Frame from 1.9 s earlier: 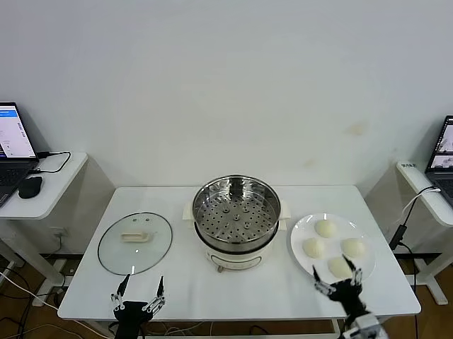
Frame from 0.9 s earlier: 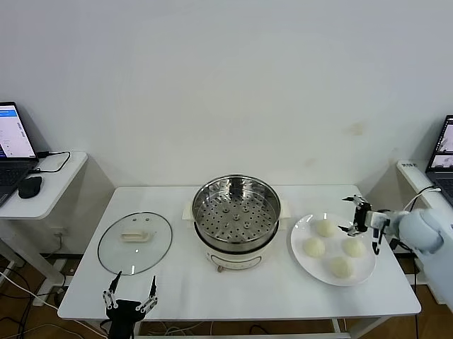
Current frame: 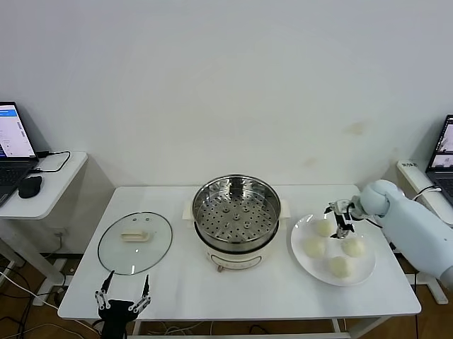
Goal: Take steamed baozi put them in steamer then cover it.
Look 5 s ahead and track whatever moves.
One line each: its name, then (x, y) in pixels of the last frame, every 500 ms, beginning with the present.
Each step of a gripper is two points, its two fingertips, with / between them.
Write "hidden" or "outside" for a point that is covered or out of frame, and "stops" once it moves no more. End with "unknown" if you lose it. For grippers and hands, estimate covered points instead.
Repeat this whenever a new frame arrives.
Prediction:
white baozi: (326, 228) (326, 228) (326, 225) (325, 216) (312, 187) (259, 180) (234, 191) (231, 195) stops
robot's left gripper: (113, 272)/(147, 276) (112, 270)/(146, 274) (111, 270)/(145, 274) (112, 269)/(147, 273) (113, 266)/(147, 271) (112, 266)/(146, 269) (110, 265)/(144, 269) (110, 264)/(145, 267) (110, 263)/(146, 266) (110, 259)/(146, 263) (112, 256)/(148, 260)
robot's right gripper: (326, 215)/(331, 237) (325, 218)/(330, 238) (324, 220)/(328, 235) (327, 206)/(331, 220) (299, 166)/(304, 182) (243, 173)/(253, 188) (225, 190)/(239, 200) (225, 191)/(240, 198) (223, 187)/(245, 197) (255, 170)/(273, 189) (315, 185)/(326, 210)

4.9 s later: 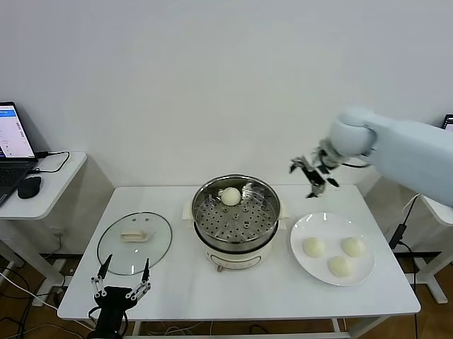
white baozi: (314, 247) (314, 247) (314, 247) (313, 247) (312, 246) (314, 240) (315, 220) (285, 185) (233, 193) (214, 210) (211, 213)
robot's right gripper: (305, 179)/(318, 204) (329, 209)/(338, 235) (323, 230)/(331, 255) (314, 233)/(320, 257) (310, 238)/(315, 257) (312, 238)/(316, 251) (317, 207)/(320, 221) (275, 174)/(277, 189) (227, 192)/(229, 206) (214, 206)/(215, 221) (216, 197)/(219, 220)

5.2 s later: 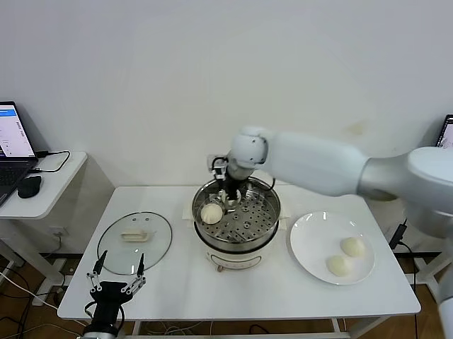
white baozi: (339, 266) (339, 266) (339, 266) (339, 266) (339, 266) (339, 265) (338, 256) (331, 218) (294, 191) (252, 199) (236, 220)
robot's right gripper: (228, 188)/(232, 212) (285, 191)/(295, 217) (329, 217)/(339, 244) (340, 240)/(349, 266) (340, 252)/(348, 278) (337, 255)/(342, 277) (338, 254)/(342, 272) (333, 214)/(337, 232) (287, 173)/(291, 192) (239, 197)/(251, 213) (228, 218)/(245, 230)

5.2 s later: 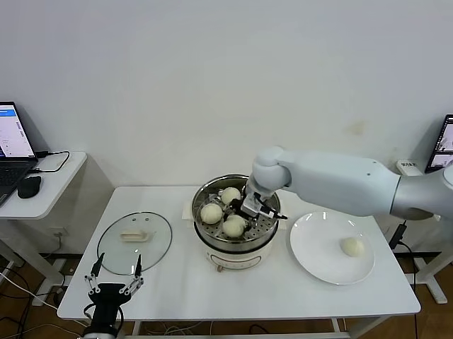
white baozi: (352, 246) (352, 246) (352, 246) (352, 246) (352, 246) (352, 246) (352, 246) (347, 242) (320, 220) (294, 197) (274, 187)
robot's left gripper: (103, 255)/(139, 256) (103, 253)/(139, 255) (108, 250)/(143, 252) (115, 250)/(149, 254) (115, 254)/(149, 258) (113, 255)/(148, 258) (112, 255)/(147, 258) (112, 255)/(147, 259) (116, 252)/(150, 256) stops
robot's right gripper: (225, 224)/(244, 235) (223, 219)/(248, 231) (261, 187)/(278, 209) (328, 197)/(336, 222) (357, 224)/(364, 249) (364, 233)/(369, 257) (355, 238)/(358, 259) (355, 239)/(357, 255) (351, 214)/(353, 231) (306, 178)/(307, 196) (269, 183)/(268, 201)

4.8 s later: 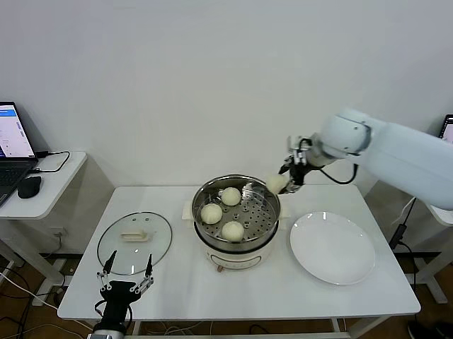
white baozi: (277, 184) (270, 193) (262, 202) (255, 211) stops
robot's left gripper: (116, 252)/(150, 256) (113, 252)/(147, 256) (113, 253)/(147, 255) (111, 251)/(146, 254) (114, 250)/(148, 252) (110, 252)/(144, 253) (106, 243)/(134, 254) (121, 236)/(131, 252) (128, 226)/(131, 242) (130, 215)/(132, 231) (132, 209)/(134, 225)
robot's right gripper: (280, 177)/(280, 195) (260, 197)/(260, 214) (258, 205)/(259, 222) (259, 192)/(258, 217) (260, 174)/(251, 199) (277, 164)/(255, 182) (357, 217)/(328, 222) (415, 265)/(379, 261) (446, 294)/(407, 285) outside/(415, 293) outside/(415, 297)

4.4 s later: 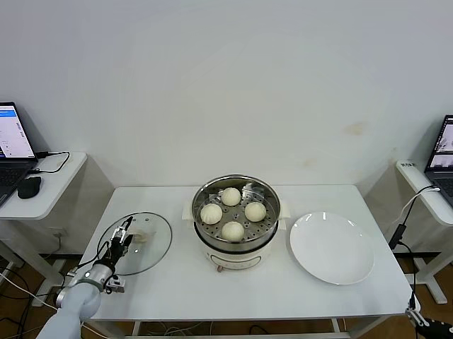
glass lid with cream handle: (134, 243) (131, 242) (128, 242) (125, 242) (134, 225) (157, 205) (203, 205) (231, 204) (234, 207) stops
robot's left gripper: (130, 217)/(132, 233) (132, 209)/(134, 225) (131, 216)/(132, 224) (125, 218)/(125, 220) (109, 196)/(110, 198) (147, 176)/(148, 178) (197, 174)/(198, 176) (226, 172)/(226, 174) (236, 177)/(236, 180) stops
robot's right gripper: outside/(415, 292) outside/(415, 296) (452, 307)/(413, 298) (445, 303)/(406, 295) (426, 293)/(389, 289) (398, 284)/(364, 283) (376, 280)/(345, 280) (370, 281)/(340, 283) (370, 282)/(339, 284) (368, 283)/(337, 285) (367, 284)/(336, 286)

